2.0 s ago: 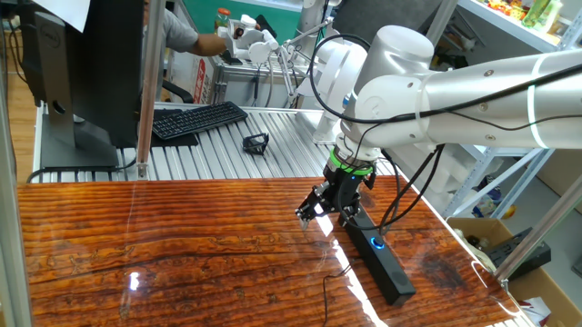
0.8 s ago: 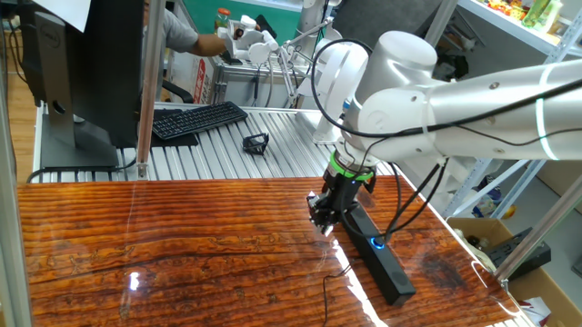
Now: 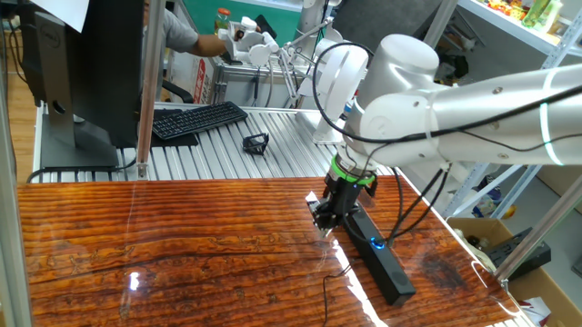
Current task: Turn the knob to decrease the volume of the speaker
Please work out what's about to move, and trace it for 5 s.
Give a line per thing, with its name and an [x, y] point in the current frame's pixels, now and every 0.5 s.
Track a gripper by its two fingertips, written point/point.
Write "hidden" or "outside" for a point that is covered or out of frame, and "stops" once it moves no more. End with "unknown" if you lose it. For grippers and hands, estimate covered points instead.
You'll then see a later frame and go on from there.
gripper: [320, 238]/[320, 238] [329, 243]/[329, 243] stops

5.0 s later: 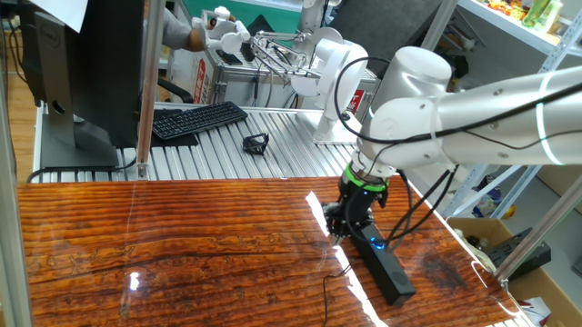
gripper: [332, 244]/[332, 244] [332, 245]/[332, 245] [338, 252]/[338, 252] [358, 260]/[358, 260] [376, 265]/[376, 265] [389, 267]/[389, 267] [396, 264]/[396, 264] [401, 255]/[401, 255] [398, 247]/[398, 247] [390, 246]/[390, 246] [387, 249]/[387, 249]

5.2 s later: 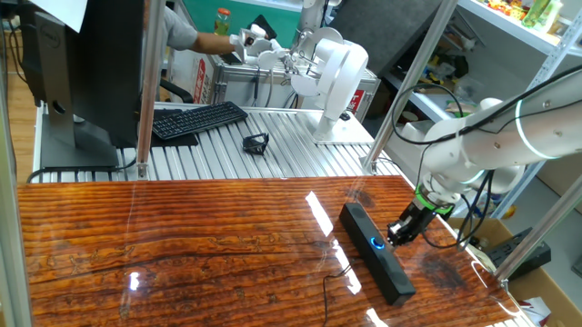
gripper: [387, 249]/[387, 249] [387, 249]/[387, 249] [387, 249]/[387, 249] [387, 249]/[387, 249] [387, 249]/[387, 249] [387, 249]/[387, 249] [387, 249]/[387, 249] [388, 246]/[388, 246] [386, 241]/[386, 241] [383, 237]/[383, 237] [379, 238]/[379, 238]

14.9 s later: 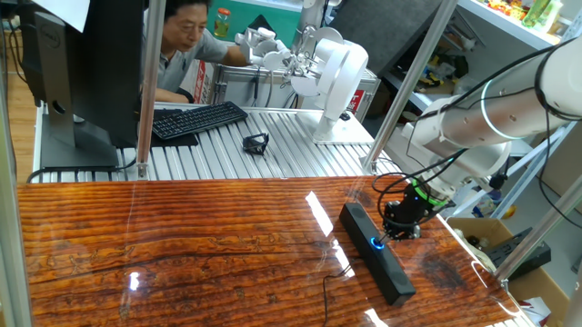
gripper: [381, 241]/[381, 241] [380, 241]/[381, 241] [379, 238]/[383, 244] [378, 236]/[383, 244] [378, 236]/[383, 245] [378, 236]/[382, 245] [378, 236]/[382, 245] [378, 236]/[382, 245] [378, 236]/[382, 245] [376, 237]/[380, 245] [377, 229]/[384, 251]

